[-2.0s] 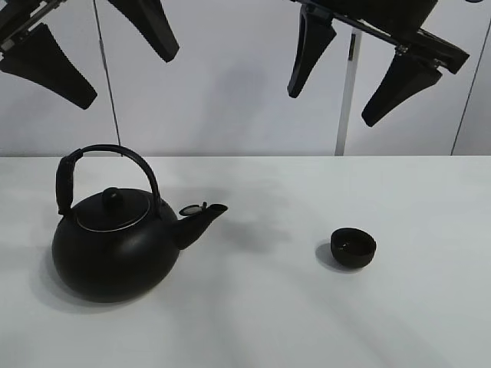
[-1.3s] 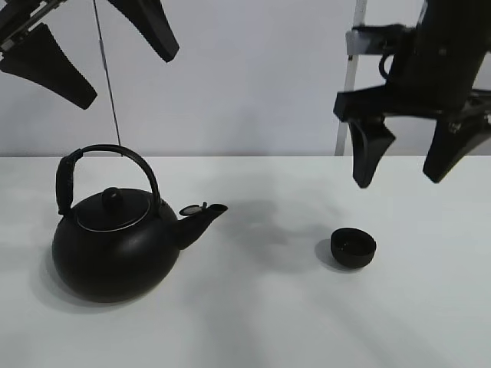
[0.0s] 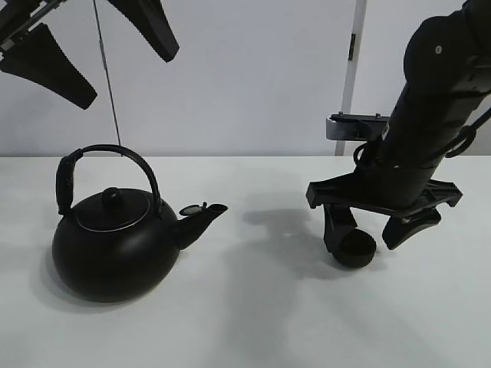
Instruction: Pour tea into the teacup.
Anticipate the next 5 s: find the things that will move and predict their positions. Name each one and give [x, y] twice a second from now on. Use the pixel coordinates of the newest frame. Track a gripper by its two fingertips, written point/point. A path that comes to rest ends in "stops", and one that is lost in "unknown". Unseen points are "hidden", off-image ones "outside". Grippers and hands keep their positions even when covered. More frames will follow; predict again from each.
small black teacup: [353, 248] [357, 247] [340, 219] [287, 230] [276, 245] [277, 252] stops
right gripper: [331, 249]/[389, 247] [337, 249]/[381, 248] [318, 222]/[362, 221] [264, 235]/[308, 229] [254, 252]/[297, 243] [256, 259]/[299, 249] [253, 252]/[315, 237] [298, 146]/[378, 144] [344, 77]/[431, 103] [336, 74]/[423, 104] [325, 66]/[410, 101]

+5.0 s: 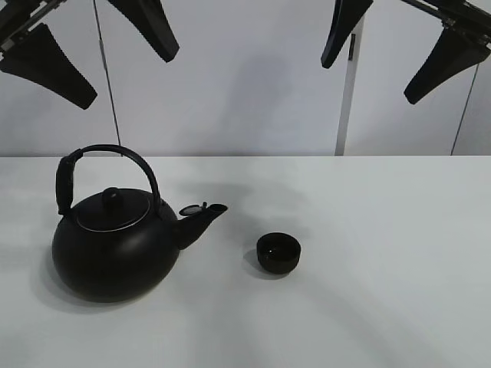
left gripper: [91, 103]/[173, 56] [91, 103]/[173, 56] [91, 99]/[172, 55] [91, 87]/[169, 51] outside outside [74, 74]/[59, 68] [79, 170]/[62, 166] [84, 208]/[67, 203] [89, 202]/[71, 197] [92, 191]/[74, 188]
right gripper: [325, 66]/[410, 101] [321, 58]/[403, 94] [316, 49]/[395, 86] [311, 32]/[386, 71] [307, 12]/[378, 52] [306, 2]/[375, 43] stops

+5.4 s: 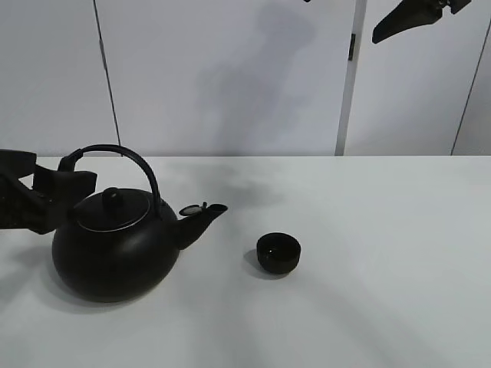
left gripper: [95, 183]/[77, 181] [93, 182]/[75, 180] [93, 178]/[76, 177] [97, 173]/[80, 173] [98, 173]/[80, 172] [98, 173]/[81, 172] [100, 173]/[83, 172] [107, 186]/[92, 181] [85, 209]/[94, 178] [83, 211]/[90, 177] [90, 205]/[97, 172]

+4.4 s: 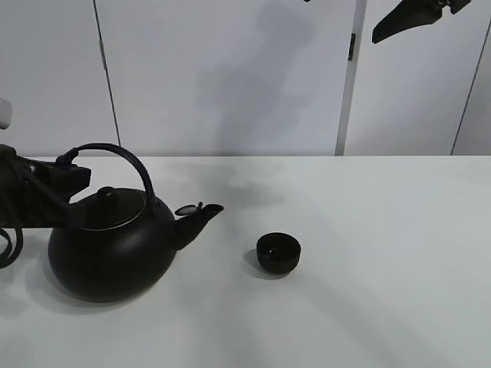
black teapot with arched handle: [117, 233] [118, 232] [145, 211] [172, 190] [178, 180] [181, 185] [180, 190] [178, 192] [181, 187] [184, 184] [185, 183]
left gripper: [83, 211]/[90, 177] [86, 208]/[93, 175] [119, 183]/[127, 150] [153, 157]/[161, 126] [162, 144]/[171, 117] [168, 150]/[176, 124] [170, 154]/[178, 129] [170, 155]/[178, 131] [173, 151]/[182, 126] [175, 148]/[185, 122] [177, 146]/[187, 121]

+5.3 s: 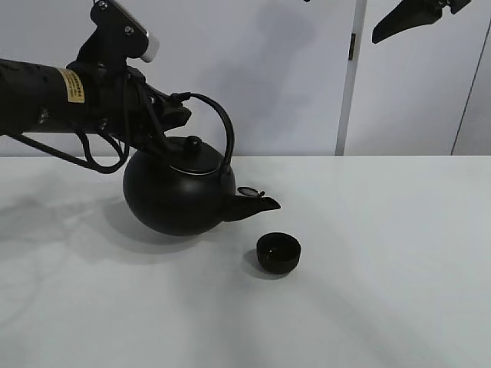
black teapot with arched handle: [186, 179] [189, 187] [189, 188] [189, 189] [189, 189] [189, 189] [193, 179] [180, 174] [158, 180] [145, 205] [140, 220]
left gripper: [178, 143]/[189, 117] [184, 150]/[195, 124] [185, 150]/[196, 125] [185, 150]/[196, 125] [185, 150]/[196, 125] [185, 150]/[196, 125] [183, 143]/[193, 118] [167, 140]/[168, 116] [143, 145]/[133, 123] [129, 172]/[120, 146] [121, 188]/[114, 161]

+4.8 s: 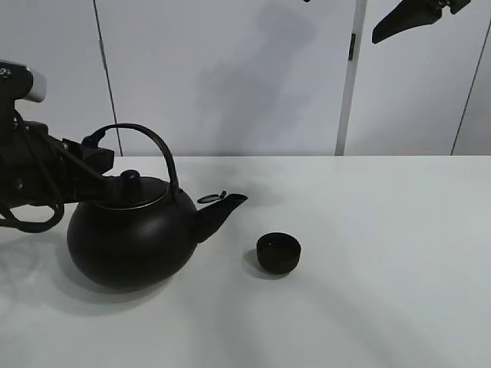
black teapot with arched handle: [138, 220] [143, 221] [144, 227] [140, 241] [138, 248] stops
left gripper: [120, 188]/[113, 160] [123, 189]/[116, 162] [123, 194]/[119, 167] [121, 204]/[122, 175] [114, 211]/[127, 183] [91, 210]/[114, 183] [58, 162]/[104, 141] [17, 77]/[94, 66] [39, 66]/[122, 45] [76, 74]/[160, 38] [104, 80]/[189, 33]
right gripper: [307, 1]/[374, 41] [307, 1]/[374, 41] [307, 1]/[374, 41] [307, 1]/[374, 41] [307, 1]/[374, 41] [307, 1]/[374, 41] [307, 1]/[374, 41] [307, 1]/[374, 41] [306, 6]/[375, 46] [306, 12]/[376, 52] [305, 17]/[377, 57]

